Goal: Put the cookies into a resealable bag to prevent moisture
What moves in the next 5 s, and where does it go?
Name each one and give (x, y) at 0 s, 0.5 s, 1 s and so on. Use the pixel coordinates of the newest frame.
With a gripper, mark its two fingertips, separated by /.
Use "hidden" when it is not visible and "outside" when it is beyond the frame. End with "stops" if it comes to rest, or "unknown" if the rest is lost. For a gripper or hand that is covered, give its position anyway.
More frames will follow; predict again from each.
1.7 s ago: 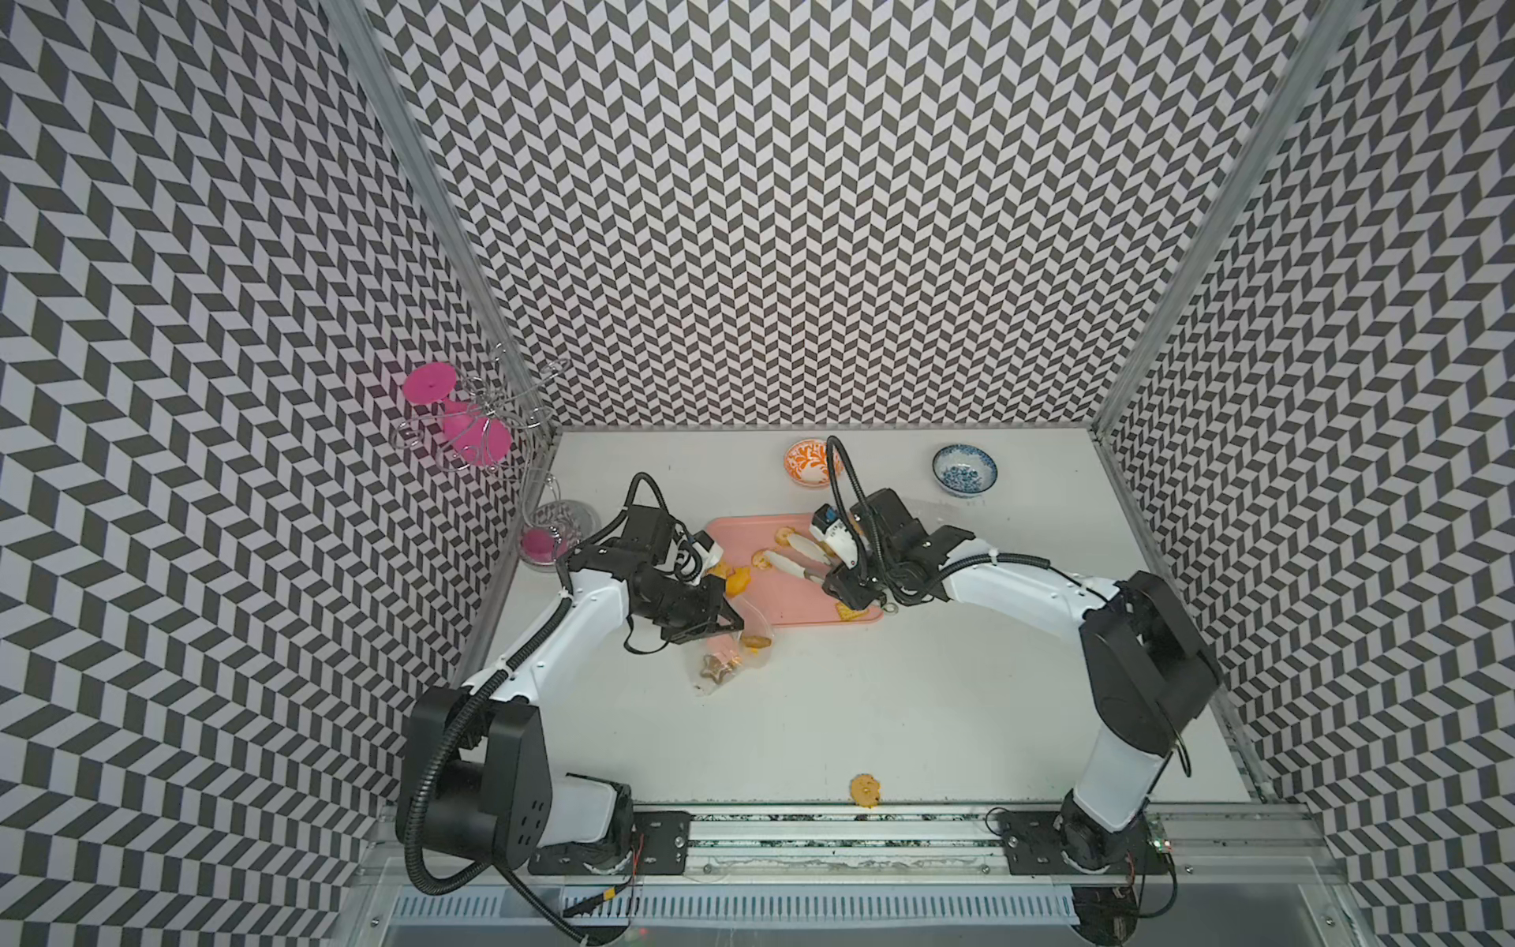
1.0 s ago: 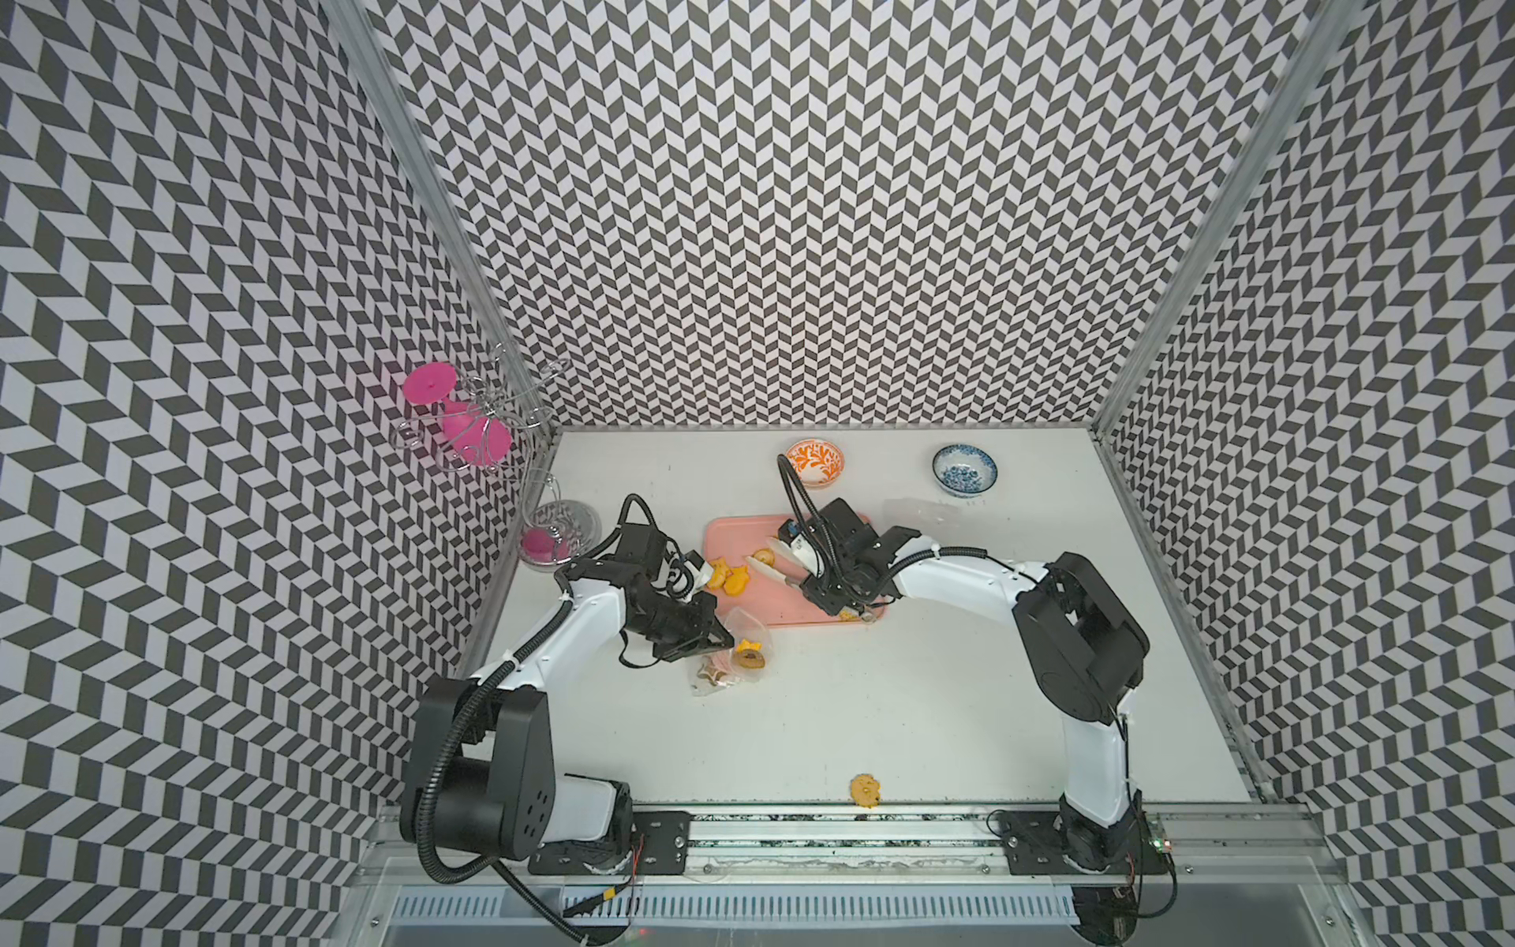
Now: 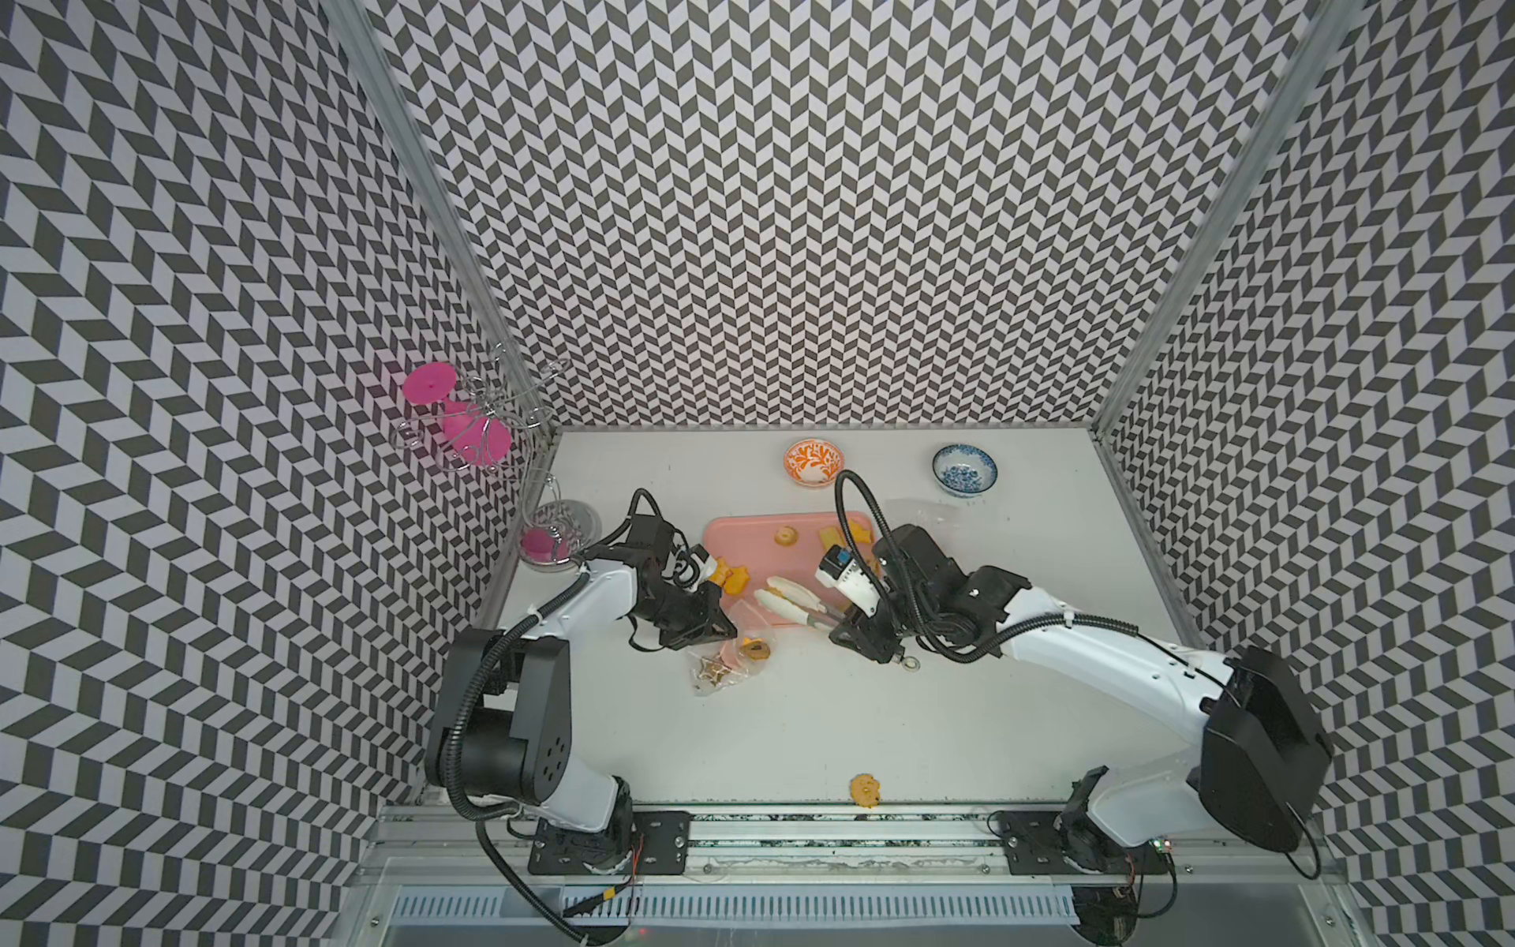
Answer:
metal tongs with white tips: (838, 623) (838, 601) (838, 579) (838, 561) (833, 563) (836, 563) (836, 574) (836, 585) (835, 586) (837, 593) (824, 631)
small round cookie: (776, 587) (767, 604) (758, 621) (750, 634) stops
small round cookie: (784, 537) (784, 537) (784, 537) (784, 537) (784, 537) (786, 537) (787, 548) (788, 559) (787, 558) (784, 564) (757, 609)
right gripper: (833, 634)/(850, 620) (835, 613)/(851, 598) (837, 591)/(853, 576) (836, 573)/(852, 559) (826, 571)/(843, 556) (829, 571)/(843, 559) (830, 584)/(846, 571) (831, 597)/(850, 582) (828, 594)/(845, 580) (832, 604)/(849, 590) (820, 641)/(836, 627)

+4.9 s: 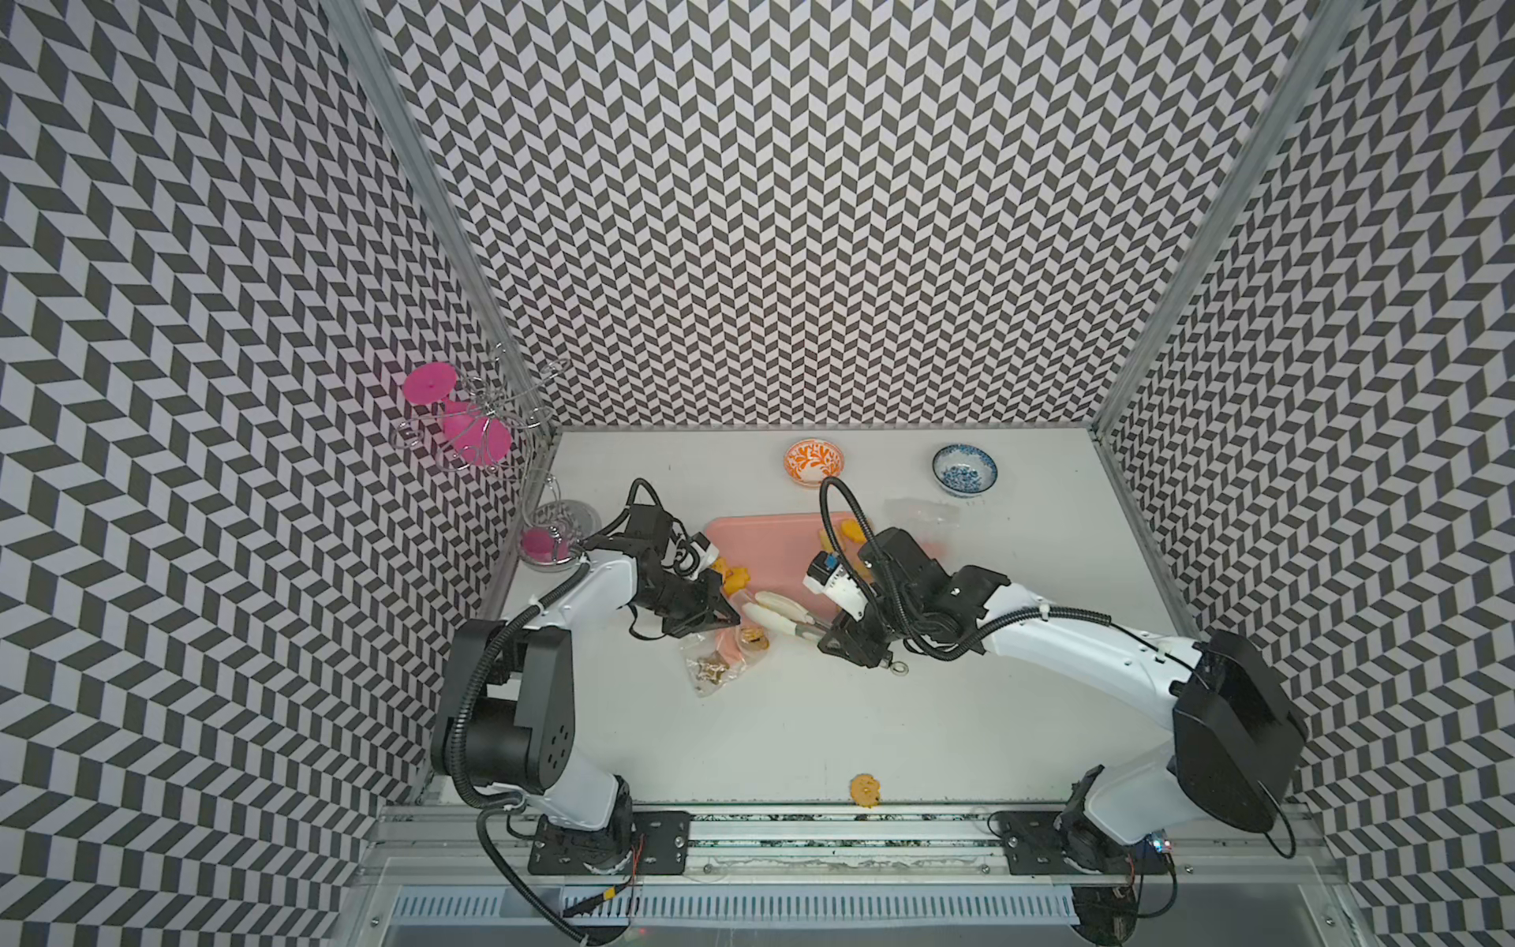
clear resealable bag with cookies: (727, 649) (724, 649) (722, 646) (731, 648) (736, 647) (736, 646) (734, 646) (731, 646) (736, 635) (775, 641) (792, 639)
metal tongs with white tips: (824, 634) (827, 619) (852, 568) (843, 595) (838, 612) stops
small round cookie: (750, 639) (749, 635) (748, 627) (751, 638) (751, 642) (750, 640) (743, 644) (736, 653) (743, 651) (771, 655) (785, 653)
small round cookie: (757, 606) (753, 620) (750, 625) (755, 634) (756, 638) (753, 635) (748, 639) (739, 651) (743, 651) (771, 655) (785, 653)
left gripper: (741, 618)/(739, 623) (738, 615)/(736, 620) (736, 608)/(734, 613) (736, 617)/(734, 624) (735, 619)/(732, 627) (734, 618)/(731, 625) (734, 618)/(731, 625) (734, 618)/(731, 625) (722, 556)/(705, 592) (744, 574)/(763, 604) (789, 597)/(796, 626)
right gripper: (819, 644)/(836, 630) (822, 630)/(840, 615) (845, 582)/(866, 563) (839, 613)/(862, 593) (828, 629)/(859, 611) (782, 661)/(806, 633) (753, 651)/(769, 627) (757, 644)/(767, 637) (760, 627)/(767, 620) (791, 627)/(796, 620) (814, 621)/(819, 614)

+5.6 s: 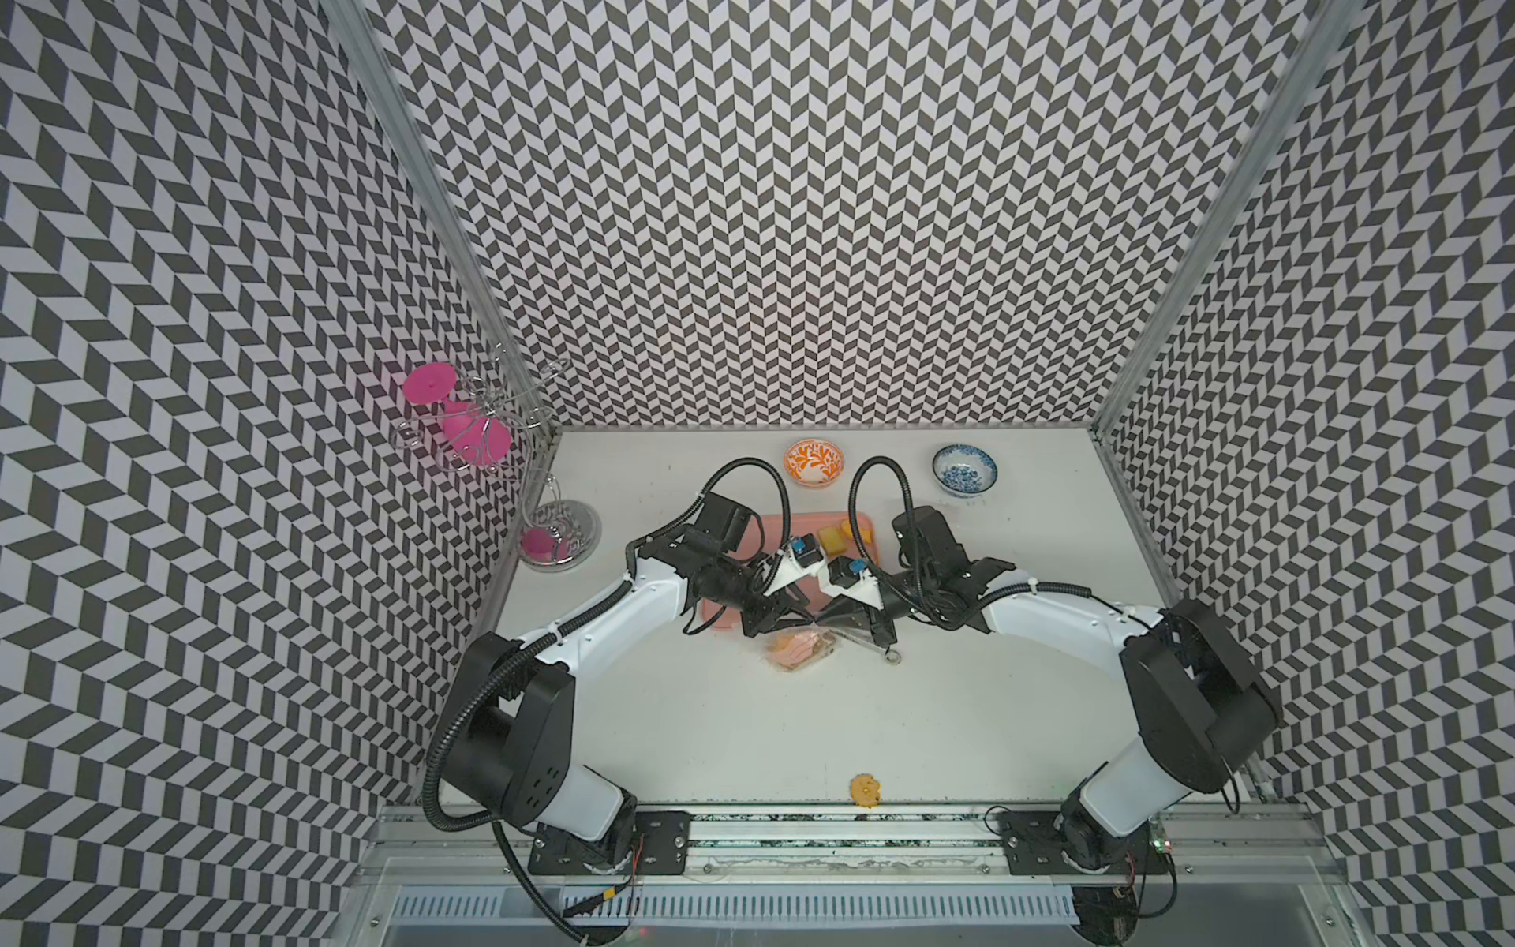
clear resealable bag with cookies: (798, 639) (798, 639) (798, 639) (798, 639) (798, 637) (804, 635) (805, 634) (805, 632) (805, 629) (807, 627) (792, 605)
left gripper: (807, 613)/(807, 620) (812, 620)/(811, 627) (812, 620)/(810, 627) (807, 618)/(805, 625) (798, 618)/(795, 623) (782, 612)/(780, 617) (777, 609)/(774, 616) (779, 606)/(776, 613) (779, 606)/(777, 613) (780, 603)/(778, 608) (760, 579)/(757, 585)
right gripper: (814, 623)/(819, 616) (816, 623)/(821, 616) (814, 625)/(819, 618) (819, 620)/(824, 613) (826, 616)/(831, 611) (836, 614)/(841, 609) (840, 613)/(847, 601) (804, 613)/(809, 582) (799, 599)/(806, 593) (824, 600)/(829, 595) (834, 594)/(840, 578)

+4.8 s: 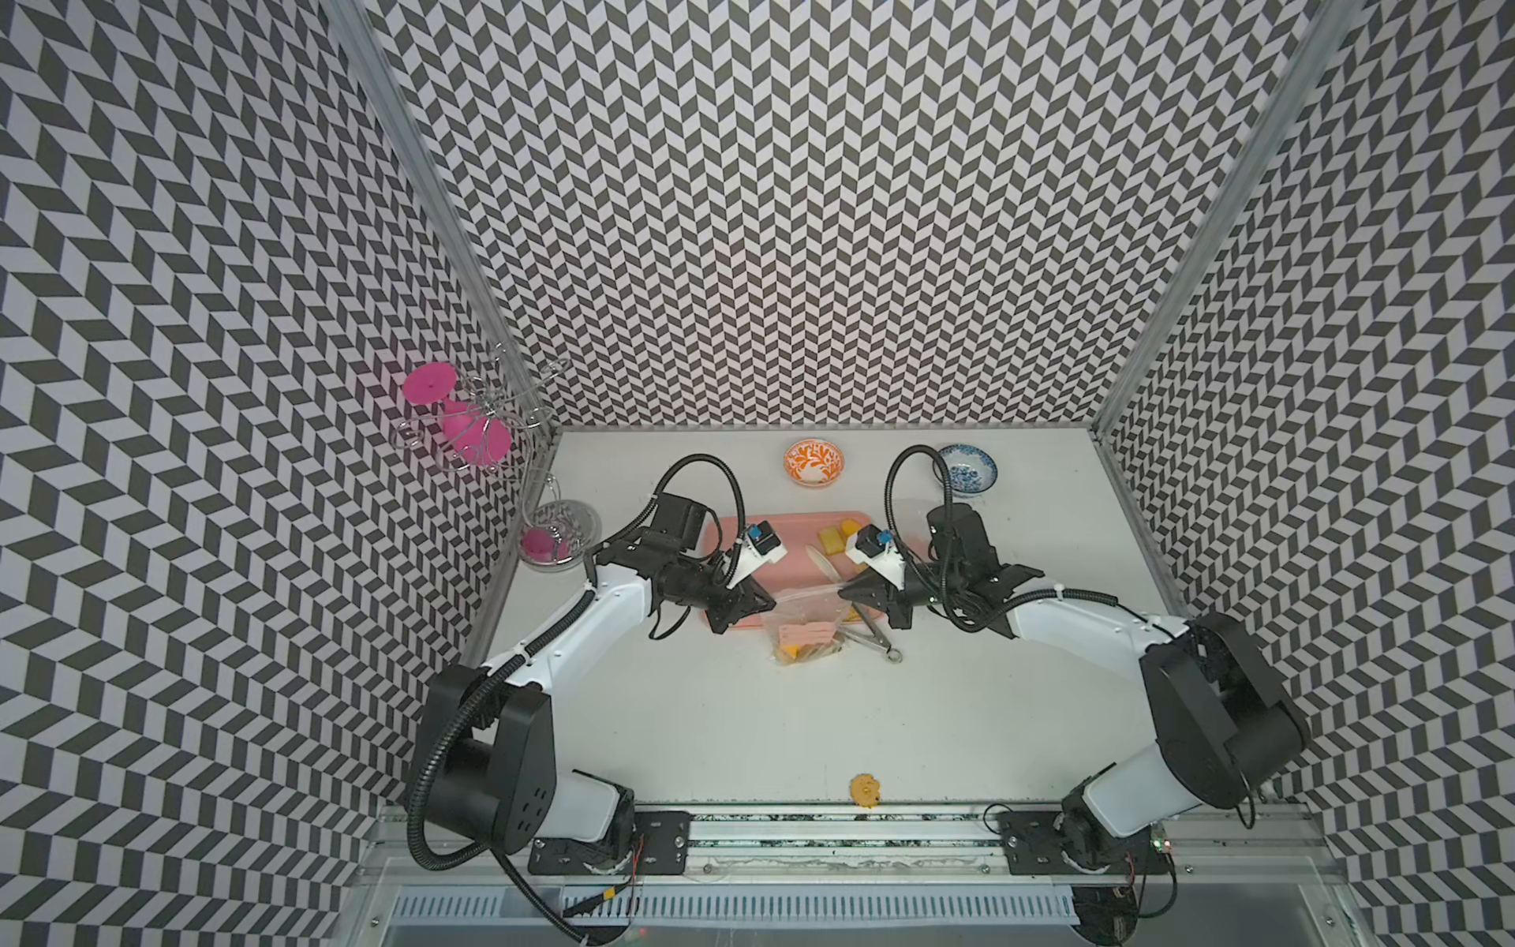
clear resealable bag with cookies: (807, 625) (759, 567) (703, 518) (678, 496) stops
clear resealable bag with pink label: (921, 540) (921, 540) (921, 540) (921, 540) (921, 540) (916, 540) (910, 535) (893, 540) (867, 583) (857, 594) (851, 594)
small round cookie: (793, 649) (739, 583) (698, 533) (679, 509) hidden hidden hidden hidden hidden hidden hidden
small round cookie: (793, 649) (739, 583) (698, 533) (679, 509) hidden hidden hidden hidden hidden hidden hidden
left gripper: (776, 601)/(774, 606) (728, 540)/(723, 547) (679, 495)/(674, 505) (671, 466)/(661, 489) (709, 477)/(690, 511) (736, 505)/(711, 541) (743, 519)/(716, 555) (765, 509)/(734, 542) (824, 551)/(786, 577) (846, 569)/(809, 589) (838, 570)/(822, 581)
right gripper: (838, 594)/(843, 590) (832, 587)/(843, 565) (846, 558)/(869, 572) (890, 534)/(907, 568) (922, 528)/(929, 561) (910, 532)/(916, 559) (904, 535)/(909, 552) (907, 546)/(911, 548) (888, 588)/(893, 582) (877, 603)/(881, 596) (870, 602)/(875, 595)

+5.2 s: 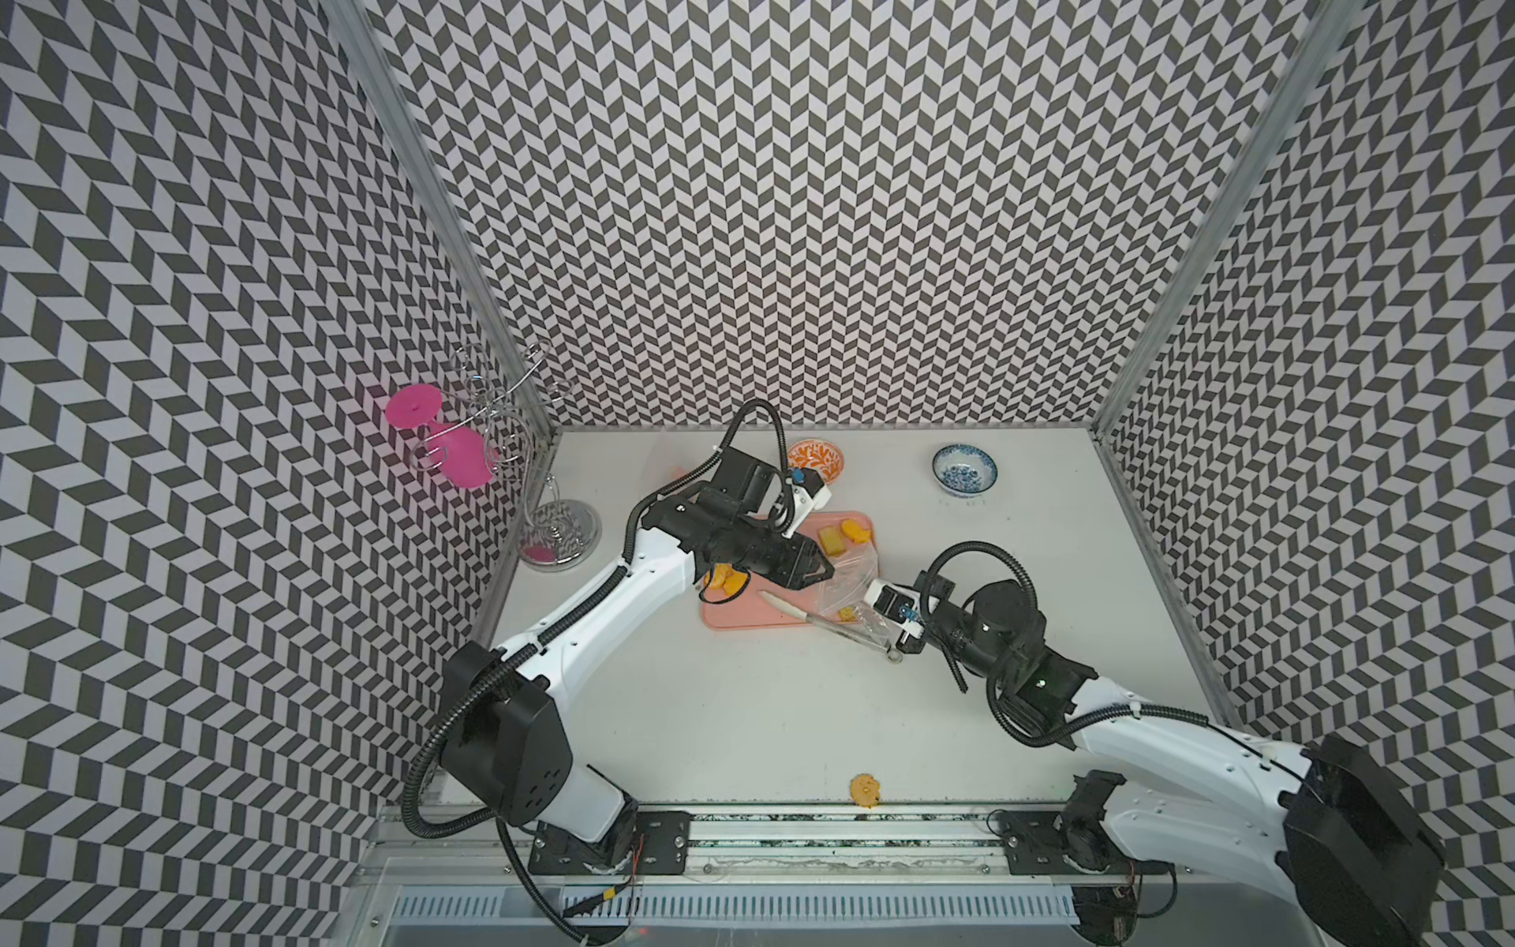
clear resealable bag with pink label: (850, 594) (840, 592) (795, 575) (789, 585) (790, 599) (789, 616) (781, 636) (778, 644) (772, 648) stops
left gripper: (833, 571)/(826, 578) (826, 571)/(819, 578) (765, 552)/(760, 571) (761, 571)/(758, 588) (764, 590)/(762, 606) (765, 611)/(762, 625) (757, 630)/(755, 641) (766, 630)/(764, 639) (756, 633)/(753, 644) (759, 660)/(755, 668) (765, 660)/(761, 665)
right gripper: (869, 601)/(874, 594) (862, 601)/(869, 568) (831, 597)/(859, 559) (818, 605)/(835, 580) (808, 612)/(818, 597) (797, 623)/(802, 616) (784, 642)/(789, 635) (778, 646)/(782, 639) (790, 647)/(795, 640) (789, 662)/(793, 655) (796, 652)/(827, 675)

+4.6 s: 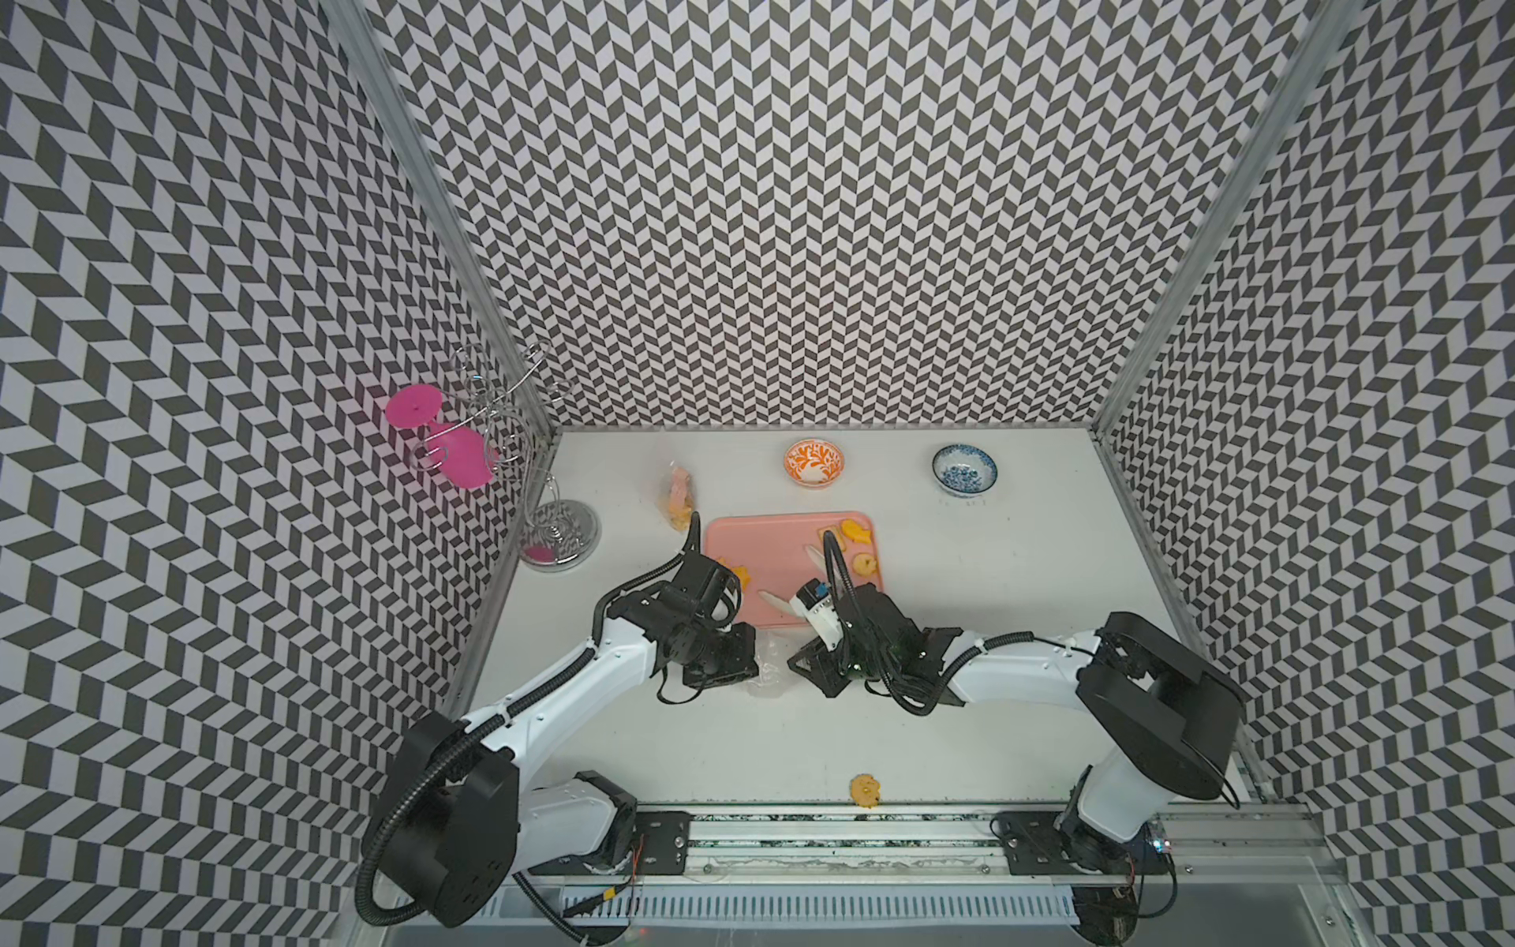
clear resealable bag with pink label: (774, 661) (767, 656) (765, 639) stops
metal tongs with white tips: (838, 613) (838, 613) (838, 613) (838, 613) (836, 611) (866, 588) (884, 572) (873, 571) stops
left gripper: (760, 665)/(755, 672) (767, 658)/(762, 663) (769, 642)/(765, 646) (765, 639)/(760, 644) (760, 639)/(757, 644) (757, 639)/(755, 644) (757, 639)/(755, 644) (757, 640)/(755, 645) (757, 642)/(755, 646) (759, 639)/(757, 643) (768, 625)/(766, 630)
right gripper: (788, 665)/(793, 658) (798, 649)/(836, 679) (855, 651)/(883, 677) (833, 637)/(862, 613) (838, 630)/(857, 611) (868, 607)/(886, 590) (884, 585)/(901, 571) (871, 581)/(887, 567) (859, 580)/(876, 566) stops

